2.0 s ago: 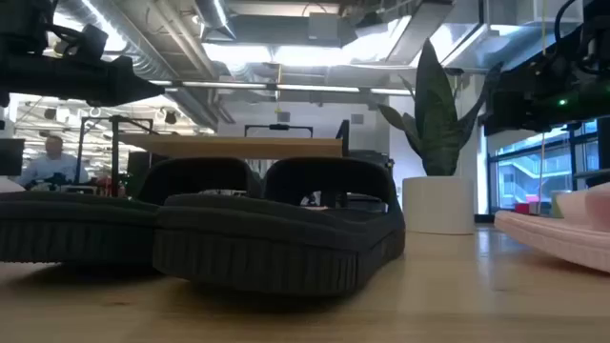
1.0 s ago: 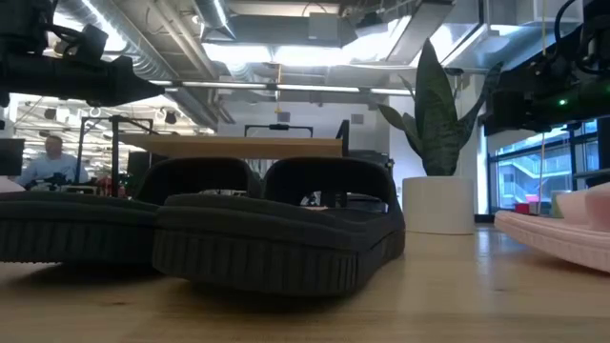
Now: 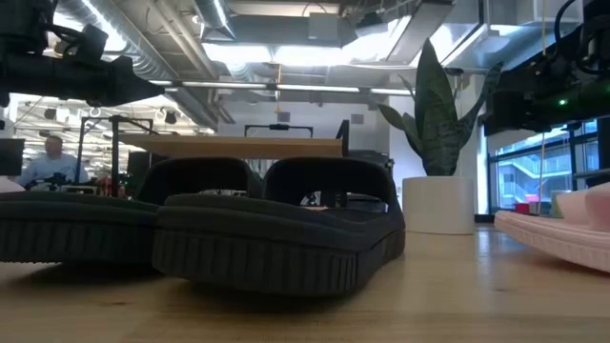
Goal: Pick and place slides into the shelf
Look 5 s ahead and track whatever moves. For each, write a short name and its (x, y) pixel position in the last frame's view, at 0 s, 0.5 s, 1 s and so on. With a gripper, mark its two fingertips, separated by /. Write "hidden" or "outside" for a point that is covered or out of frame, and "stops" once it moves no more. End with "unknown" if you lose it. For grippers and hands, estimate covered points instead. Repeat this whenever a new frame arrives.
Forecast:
robot's left gripper: (159, 93)/(164, 91) (159, 93)/(164, 91) (159, 93)/(164, 91) (159, 93)/(164, 91) (159, 93)/(164, 91) (155, 93)/(162, 90) (154, 83)/(163, 71) (179, 17)/(181, 7) (237, 26)/(235, 20) (238, 49)/(224, 40) (179, 41)/(145, 18)

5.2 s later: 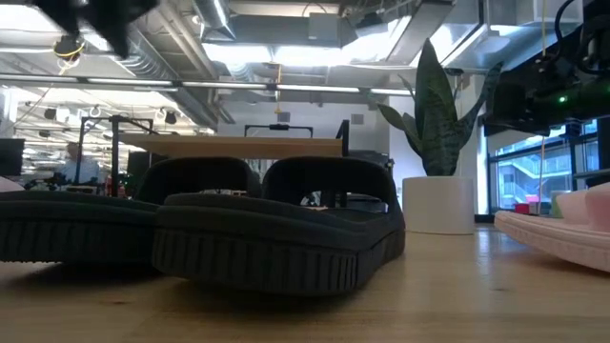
pink slide sandal: hidden hidden hidden hidden hidden (3, 100) (62, 79) (102, 88) (89, 151) (88, 184) (95, 196)
robot's left gripper: (117, 59)/(73, 39) outside outside outside outside outside (145, 41)/(145, 41) (154, 112)/(154, 112) (132, 161)/(132, 161) (135, 181)/(135, 181) (148, 182)/(148, 184)

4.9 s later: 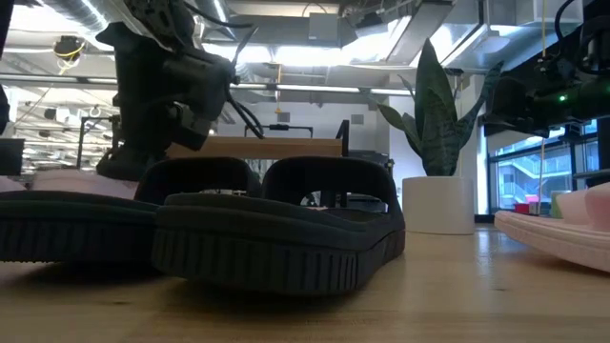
pink slide sandal: (93, 193) (103, 206) (104, 208) (105, 208) (105, 208) (105, 208) (109, 207) (121, 206) (133, 205) (143, 204) hidden
robot's left gripper: (148, 182)/(148, 183) (151, 179)/(148, 186) (143, 159)/(134, 172) (137, 120)/(127, 117) (113, 160)/(99, 164) (100, 202)/(87, 210) (101, 213)/(99, 214) (114, 213)/(114, 213) (125, 212)/(125, 212) (137, 206)/(137, 206) (160, 193)/(160, 194)

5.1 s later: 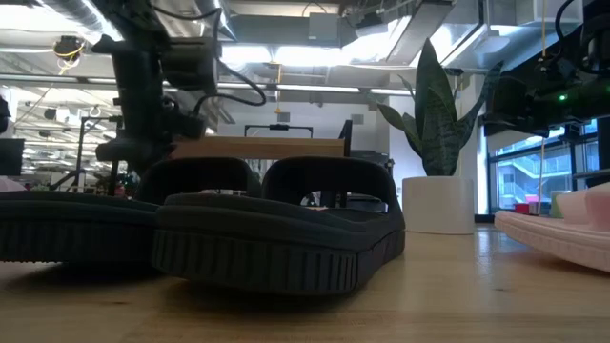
robot's left gripper: (160, 194)/(160, 194) (148, 193)/(148, 193) (134, 194)/(134, 194) (132, 194)/(132, 194) (144, 193)/(144, 193) (147, 191)/(143, 194) (143, 188)/(135, 196) (137, 182)/(127, 189) (123, 119)/(111, 110) (52, 65)/(15, 41) outside

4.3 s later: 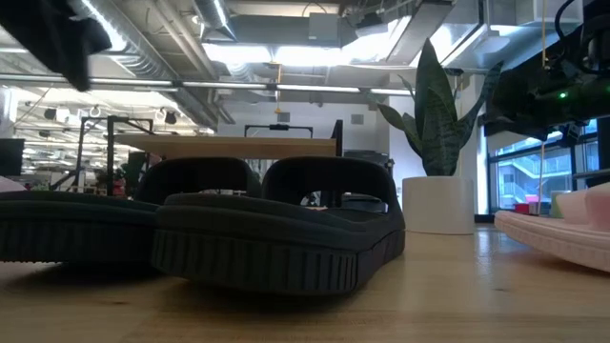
pink slide sandal: (4, 198) (4, 198) (4, 198) (4, 198) (4, 198) (4, 197) (16, 176) (64, 95) (107, 96) (146, 152) (176, 200)
robot's left gripper: (81, 88)/(57, 70) outside outside outside outside outside outside (60, 83)/(59, 83) (185, 90)/(185, 91) (208, 147)/(208, 147) (206, 180)/(206, 180)

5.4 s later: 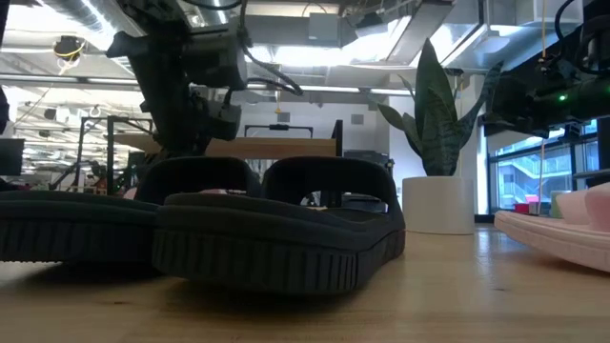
pink slide sandal: (175, 208) (177, 211) (177, 211) (177, 211) (177, 211) (177, 211) (177, 211) (177, 211) (180, 211) (193, 210) (199, 210)
robot's left gripper: (202, 185)/(201, 186) (202, 183)/(200, 189) (206, 177)/(202, 190) (197, 152)/(191, 156) (183, 164)/(172, 168) (174, 192)/(163, 200) (171, 208)/(161, 215) (172, 214)/(167, 219) (171, 216)/(171, 217) (187, 215)/(186, 215) (193, 214)/(193, 214)

